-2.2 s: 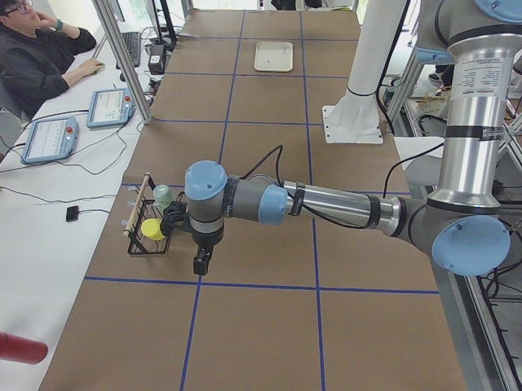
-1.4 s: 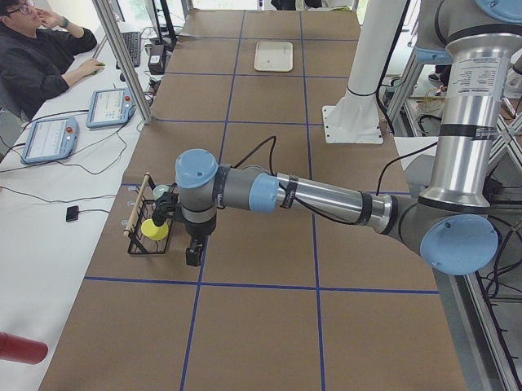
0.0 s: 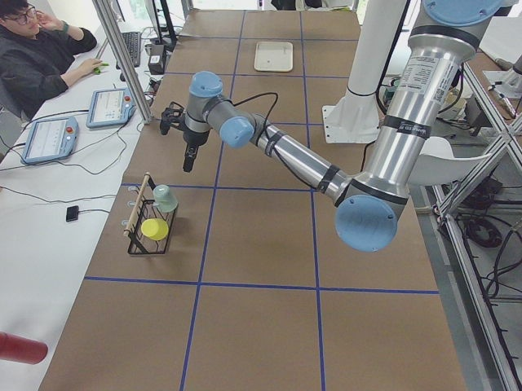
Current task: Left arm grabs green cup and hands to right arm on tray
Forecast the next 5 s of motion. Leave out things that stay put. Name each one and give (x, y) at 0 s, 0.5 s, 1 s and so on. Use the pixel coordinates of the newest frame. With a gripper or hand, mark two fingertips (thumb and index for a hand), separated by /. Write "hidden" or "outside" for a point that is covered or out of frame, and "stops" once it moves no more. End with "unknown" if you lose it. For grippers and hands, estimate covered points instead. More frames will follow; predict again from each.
hand on the left: (96, 60)/(108, 64) (91, 63)/(99, 67) (86, 65)/(92, 69) stops
hand on the right: (40, 22)/(35, 14) (65, 41)/(67, 43) (83, 55)/(90, 64) stops
robot's left gripper: (188, 170)/(194, 150) (179, 184)/(183, 164) (173, 190)/(175, 170) (173, 195)/(175, 176) (171, 201)/(173, 182) (171, 200)/(172, 181) (169, 199)/(171, 181) (167, 201)/(169, 183) (167, 203)/(168, 185) (164, 203)/(166, 185) (161, 204)/(162, 186)

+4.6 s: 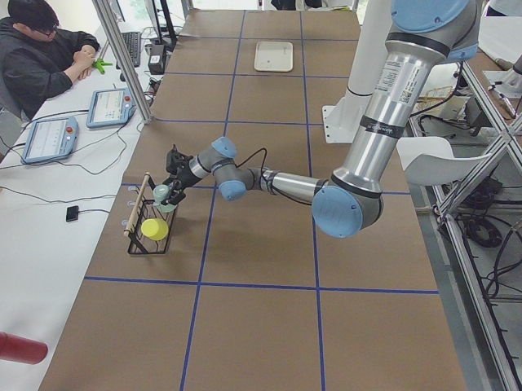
pale green cup: (165, 198) (165, 198) (165, 198) (164, 197) (162, 196) (159, 190) (155, 184) (153, 179) (153, 176) (154, 165) (156, 150)
robot's left gripper: (163, 203)/(165, 185) (160, 204)/(162, 186) (159, 204)/(160, 187) (158, 201)/(159, 187) (154, 200)/(156, 187) (151, 195)/(152, 182) (149, 188)/(150, 175) (144, 183)/(146, 170) (144, 179)/(147, 166) (144, 173)/(147, 159) (149, 160)/(148, 144)

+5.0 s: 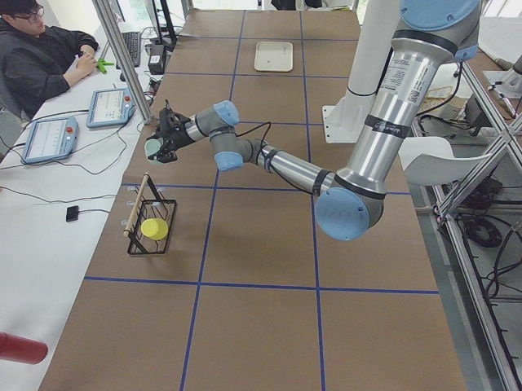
pale green cup: (156, 150) (174, 133) (193, 115) (209, 99) (212, 91) (214, 84) (220, 72) (227, 64) (233, 56) (240, 49) (243, 47)
hand on the right: (82, 53)/(87, 59) (70, 42)/(72, 44) (58, 30)/(57, 29) (47, 20)/(44, 16) stops
robot's left gripper: (149, 159)/(148, 143) (170, 148)/(166, 132) (192, 129)/(187, 113) (209, 107)/(202, 93) (214, 93)/(207, 79) (214, 92)/(207, 78) (217, 83)/(210, 69) (223, 74)/(216, 60) (230, 64)/(223, 50) (238, 60)/(231, 46) (240, 57)/(233, 43)
robot's right gripper: (260, 6)/(259, 0) (258, 5)/outside (256, 5)/(255, 0) (255, 6)/(253, 1) (252, 5)/(250, 2) outside (225, 10)/(228, 12) (229, 16)/(233, 22) (239, 17)/(242, 28) (250, 24)/(249, 39) (253, 30)/(251, 44)

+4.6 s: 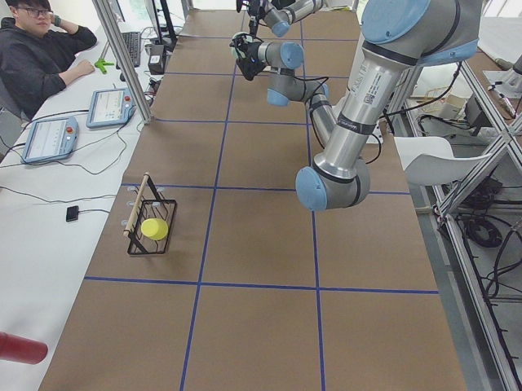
pale green cup: (241, 48) (243, 47) (245, 46) (248, 46) (251, 45) stops
robot's left gripper: (239, 59)/(231, 46) (240, 57)/(233, 43) (242, 59)/(234, 46) (245, 60)/(237, 47) (248, 60)/(240, 47) (252, 59)/(244, 47) (253, 57)/(245, 45) (255, 57)/(246, 45) (255, 57)/(247, 45) (255, 58)/(247, 46) (257, 62)/(246, 46)
robot's right gripper: (251, 25)/(250, 40) (253, 31)/(251, 44) (254, 35)/(252, 45) (255, 38)/(253, 46) (254, 40)/(253, 46) (254, 41)/(253, 46) (254, 42)/(254, 47) stops

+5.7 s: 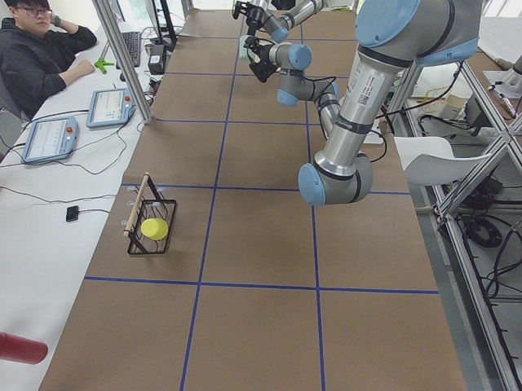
pale green cup: (247, 47) (233, 44) (231, 40) (240, 40) hidden hidden hidden hidden hidden hidden hidden
robot's left gripper: (257, 63)/(245, 46) (256, 66)/(245, 48) (249, 78)/(242, 56) (232, 88)/(229, 67) (225, 93)/(223, 72) stops
robot's right gripper: (248, 48)/(248, 49) (232, 43)/(232, 43) (228, 36)/(228, 36) (238, 36)/(238, 36) (254, 37)/(254, 37) (268, 41)/(267, 41) (272, 42)/(272, 42) (274, 44)/(274, 43) (274, 45)/(274, 45) (275, 45)/(272, 40) (274, 37)/(270, 33)

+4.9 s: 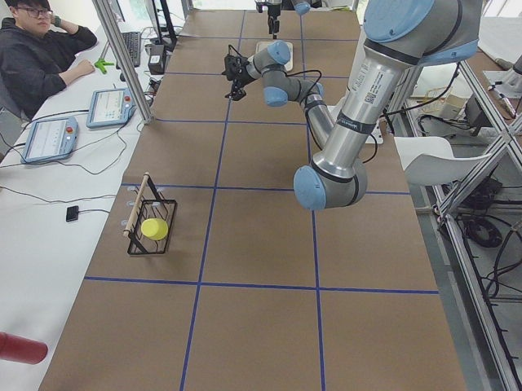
hand on the right: (47, 20)/(44, 16) outside outside (57, 9)/(55, 4) (52, 12)/(51, 7) (47, 16)/(46, 10) stops
robot's left gripper: (226, 97)/(224, 76) (224, 98)/(221, 77) (212, 106)/(211, 86) (199, 127)/(201, 109) (197, 176)/(203, 156) (208, 239)/(219, 214) (220, 281)/(229, 252) (228, 293)/(234, 263) (226, 288)/(232, 258) (229, 286)/(233, 257) (230, 287)/(236, 258)
robot's right gripper: (275, 40)/(271, 35) (267, 30)/(263, 25) (253, 20)/(250, 14) (252, 14)/(248, 7) (253, 14)/(250, 6) (256, 10)/(254, 2) (258, 9)/(257, 2) (260, 8)/(259, 2) (263, 7)/(263, 1) stops

